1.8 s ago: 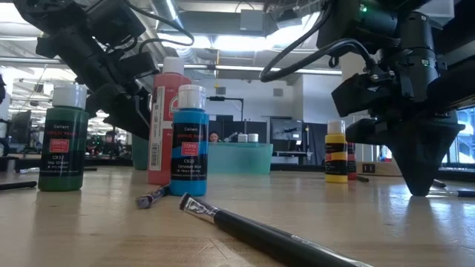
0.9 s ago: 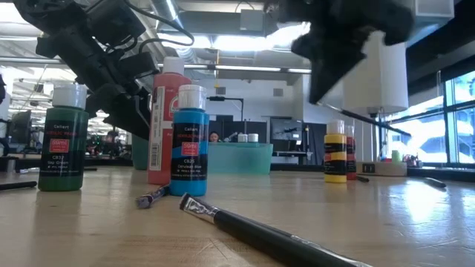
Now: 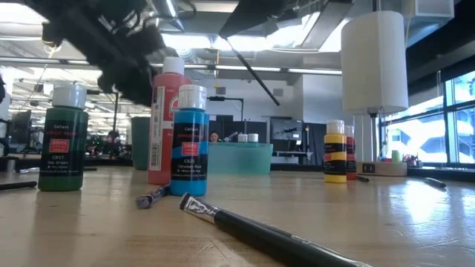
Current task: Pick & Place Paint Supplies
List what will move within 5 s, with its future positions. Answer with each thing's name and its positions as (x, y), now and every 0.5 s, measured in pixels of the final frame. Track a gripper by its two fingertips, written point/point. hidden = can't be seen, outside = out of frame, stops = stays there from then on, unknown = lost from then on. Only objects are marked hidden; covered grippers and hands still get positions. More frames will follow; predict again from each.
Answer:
thin black paintbrush: (251, 70) (220, 51) (187, 14) (179, 16) (180, 20) (182, 22) (182, 26) (182, 31) (166, 38) (148, 48) (146, 70)
robot's left gripper: (175, 107)/(172, 110) (165, 17)/(158, 10) outside outside outside outside outside outside (181, 25)/(180, 25) (153, 40)/(154, 41) (152, 62)/(152, 62)
robot's right gripper: (223, 37)/(223, 37) (199, 2)/(199, 2) outside outside outside outside outside outside outside (262, 10)/(262, 10) (264, 39)/(264, 39)

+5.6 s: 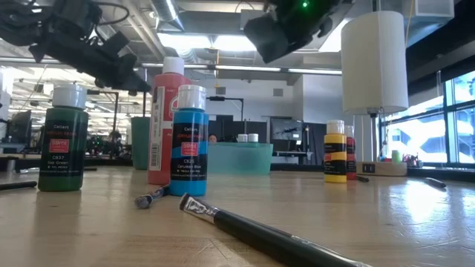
robot's left gripper: (148, 90)/(148, 90) (149, 100)/(151, 99) (148, 101)/(153, 100) (144, 92)/(146, 86) (67, 109)/(71, 100) (56, 107)/(58, 99) (67, 84)/(66, 70) (128, 37)/(115, 25) (155, 40)/(144, 34) (162, 47)/(153, 42) (165, 59)/(142, 52)
robot's right gripper: (266, 61)/(266, 61) (265, 63)/(265, 63) (265, 65)/(265, 65) (265, 65)/(265, 65) (264, 68)/(264, 68) (262, 74)/(262, 74) stops

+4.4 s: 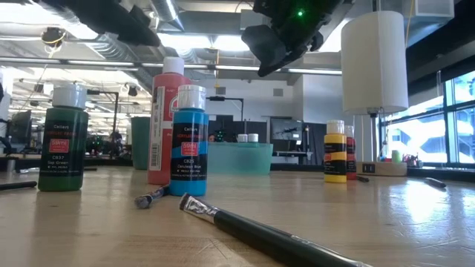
large red paint bottle: (170, 123) (171, 123) (173, 124) (174, 124) (174, 124) (173, 123) (173, 122) (203, 39) (220, 59) (220, 102) (218, 115)
robot's left gripper: (161, 43)/(150, 37) (155, 58)/(131, 51) (178, 66)/(165, 65) (179, 62)/(167, 55) (190, 75)/(182, 68) (190, 78)/(183, 73) (188, 72)/(184, 69) (208, 3)/outside (221, 35)/(224, 33) (220, 81)/(223, 79) (217, 101)/(220, 99)
robot's right gripper: (261, 75)/(261, 75) (261, 75)/(261, 75) (261, 76)/(261, 76) (261, 75)/(261, 75) (261, 75)/(261, 75) (261, 76)/(261, 75) (261, 76)/(261, 76) (275, 41)/(275, 41) (276, 38)/(276, 38) (277, 39)/(277, 39) (281, 42)/(281, 42)

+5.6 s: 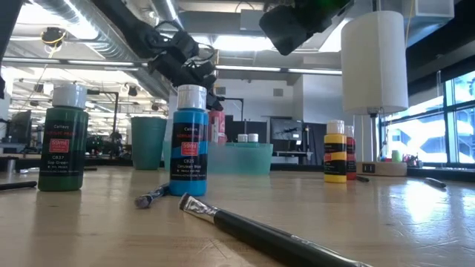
robot's left gripper: (218, 110)/(221, 109) (221, 111)/(224, 110) (219, 114)/(221, 114) (212, 110)/(215, 109) (214, 108)/(217, 107) (214, 109)/(217, 109) (211, 112)/(214, 112) (212, 117)/(215, 116) (213, 118)/(216, 117) (212, 118)/(218, 117) (211, 109)/(217, 108)

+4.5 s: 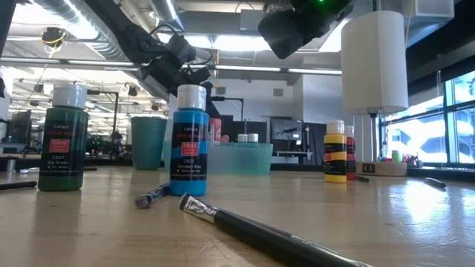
robot's left gripper: (212, 118)/(218, 117) (211, 109)/(217, 108) (200, 67)/(204, 63) (138, 33)/(133, 16) (48, 7)/outside outside outside (41, 68)/(49, 59) (52, 95)/(58, 95) (33, 133)/(38, 135) (26, 152)/(32, 154)
robot's right gripper: (282, 47)/(282, 47) (282, 49)/(282, 49) (282, 49)/(282, 49) (281, 51)/(281, 51) (280, 52)/(280, 52) (279, 54)/(279, 54) (279, 55)/(279, 55) (276, 61)/(276, 61) stops

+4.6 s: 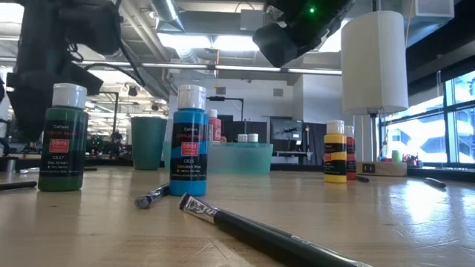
dark paintbrush with silver ferrule: (58, 170) (58, 170) (58, 170) (58, 170) (58, 170) (63, 170) (66, 160) (71, 115) (100, 70) (142, 35) (165, 24)
robot's left gripper: (29, 137)/(34, 140) (25, 157)/(31, 160) (27, 159)/(34, 162) (15, 171)/(21, 175) (14, 174)/(20, 177) (20, 176)/(20, 176) (34, 164)/(34, 164) (20, 115)/(20, 115) (103, 53)/(103, 53) (148, 17)/(148, 17) (143, 12)/(143, 12)

